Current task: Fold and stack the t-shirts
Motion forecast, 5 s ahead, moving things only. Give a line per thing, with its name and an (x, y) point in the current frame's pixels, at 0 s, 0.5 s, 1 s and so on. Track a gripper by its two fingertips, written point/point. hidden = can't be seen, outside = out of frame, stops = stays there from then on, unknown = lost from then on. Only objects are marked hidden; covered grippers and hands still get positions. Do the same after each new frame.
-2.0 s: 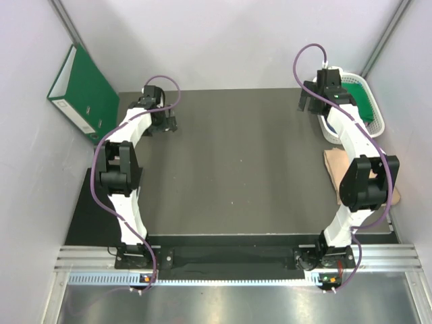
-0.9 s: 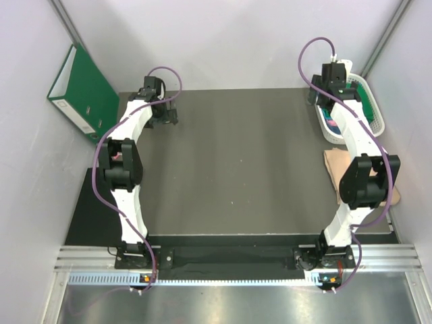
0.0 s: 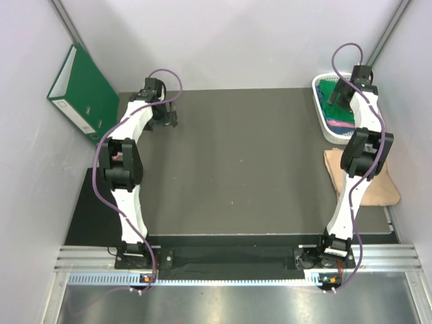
green t-shirt: (346, 103) (346, 103) (344, 99) (268, 112) (229, 126) (234, 144) (232, 145) stops
robot's left gripper: (153, 130)/(173, 127) (154, 136)/(174, 133) (156, 136)/(176, 132) (156, 135)/(175, 131) (160, 134)/(179, 130) (163, 130)/(183, 126) (189, 129)/(205, 123) (190, 145)/(203, 142) (198, 148)/(198, 148) (195, 126)/(195, 126) (190, 131)/(208, 125)
robot's right gripper: (332, 105)/(350, 112) (337, 112)/(337, 112) (350, 75)/(350, 75) (262, 60)/(262, 60) (269, 90)/(269, 90) (216, 114)/(216, 114) (213, 127)/(230, 123) (231, 116)/(248, 115) (233, 120)/(250, 120) (247, 126)/(264, 126) (260, 127)/(278, 128)

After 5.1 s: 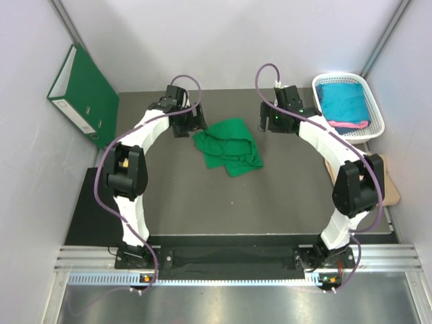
green t-shirt: (230, 146) (230, 146) (230, 146) (179, 113) (226, 128) (244, 131) (215, 165) (208, 172) stops
robot's left gripper: (190, 135)/(207, 129) (195, 149)/(209, 143) (202, 140)/(202, 140) (155, 50)/(155, 50) (246, 65)/(246, 65) (182, 45)/(182, 45) (171, 166)/(171, 166) (161, 183)/(161, 183) (144, 185)/(169, 177) (150, 144)/(172, 137) (151, 136)/(162, 129)
robot's right gripper: (260, 128)/(278, 129) (264, 137)/(281, 139) (265, 140)/(283, 142) (276, 136)/(294, 139) (279, 148)/(297, 151) (285, 157)/(303, 160) (282, 156)/(300, 160) (277, 164)/(292, 168) (272, 154)/(272, 154) (275, 148)/(275, 148) (278, 146)/(278, 146)

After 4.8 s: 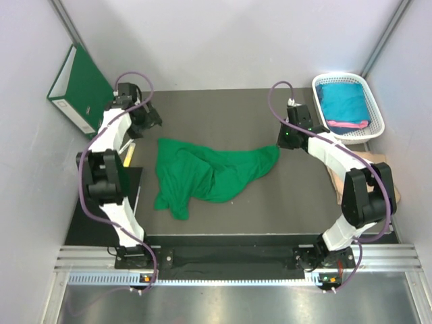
green t-shirt: (208, 172) (208, 172) (208, 171) (208, 172) (210, 176) (211, 178) (211, 178) (211, 178) (211, 178) (206, 168) (210, 136)
robot's left gripper: (144, 136)/(161, 126) (158, 144)/(166, 138) (163, 139)/(163, 139) (160, 127)/(160, 127) (159, 191)/(175, 180) (159, 172)/(172, 164) (164, 177)/(171, 173) (167, 185)/(175, 181) (176, 186)/(176, 186) (164, 137)/(164, 137) (146, 82)/(146, 82)
robot's right gripper: (278, 145)/(278, 145) (278, 146)/(278, 146) (278, 146)/(278, 146) (279, 148)/(279, 148) (278, 153)/(278, 153) (276, 153)/(276, 153) (275, 153)/(275, 153) (274, 153)/(274, 153) (274, 152)/(274, 152) (280, 129)/(280, 129) (307, 89)/(307, 89)

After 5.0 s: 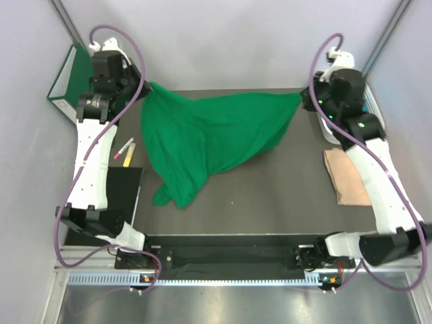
green t-shirt: (209, 137) (254, 123) (242, 173) (220, 189) (223, 173) (222, 166) (220, 162) (221, 167) (222, 172) stops
robot's left gripper: (149, 85)/(149, 85) (90, 75)/(90, 75) (69, 77)/(69, 77) (167, 100)/(167, 100) (173, 110)/(173, 110) (161, 96)/(161, 96) (164, 110)/(164, 110) (162, 125)/(162, 125) (165, 149)/(165, 149) (162, 147)/(162, 147) (158, 175)/(180, 168)
robot's right gripper: (303, 92)/(303, 92) (408, 95)/(408, 95) (421, 115)/(421, 115) (300, 122)/(300, 122) (284, 107)/(284, 107) (286, 110)/(286, 110) (289, 104)/(289, 104) (290, 112)/(290, 112) (289, 132)/(289, 132) (286, 140)/(289, 141) (279, 139)/(300, 143)

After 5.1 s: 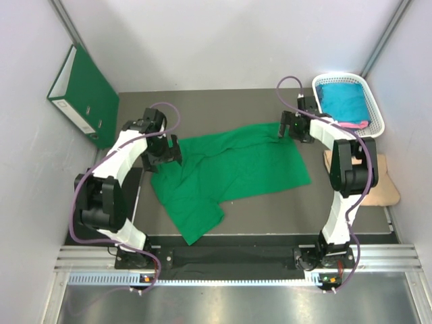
green t-shirt: (222, 173) (222, 173) (222, 173) (222, 173) (222, 173) (222, 172) (221, 169) (221, 160) (221, 153) stops
robot's left gripper: (159, 171)/(180, 165) (175, 168)/(190, 163) (187, 167)/(187, 167) (193, 168)/(193, 168) (166, 159)/(188, 156) (151, 152)/(169, 146) (163, 143)/(163, 143) (167, 131)/(167, 131) (167, 121)/(173, 117) (157, 127)/(173, 117) (162, 133)/(180, 126)
robot's right gripper: (281, 137)/(301, 141) (282, 136)/(302, 140) (284, 133)/(305, 138) (284, 136)/(305, 142) (282, 132)/(301, 138) (279, 127)/(298, 134) (282, 126)/(283, 126) (284, 122)/(284, 122) (290, 121)/(291, 121) (290, 120)/(299, 126) (285, 131)/(289, 135)

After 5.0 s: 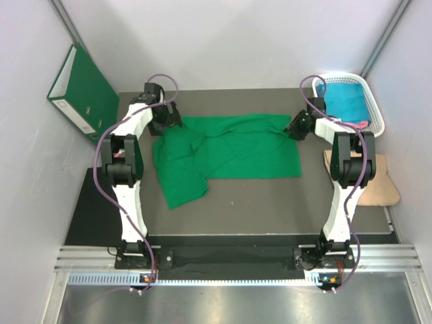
robot's left gripper: (163, 134)/(181, 127) (163, 140)/(182, 134) (162, 146)/(181, 141) (161, 147)/(180, 141) (172, 145)/(190, 142) (180, 148)/(197, 146) (196, 150)/(213, 150) (180, 143)/(201, 145) (169, 177)/(189, 177) (169, 185)/(189, 182) (165, 198)/(183, 192)
robot's right gripper: (285, 131)/(289, 135) (284, 131)/(284, 131) (298, 131)/(298, 131) (293, 131)/(302, 140) (293, 132)/(303, 141) (296, 130)/(306, 139) (296, 130)/(306, 139) (299, 133)/(310, 143) (300, 168)/(311, 176) (297, 173)/(302, 177) (298, 172)/(298, 172)

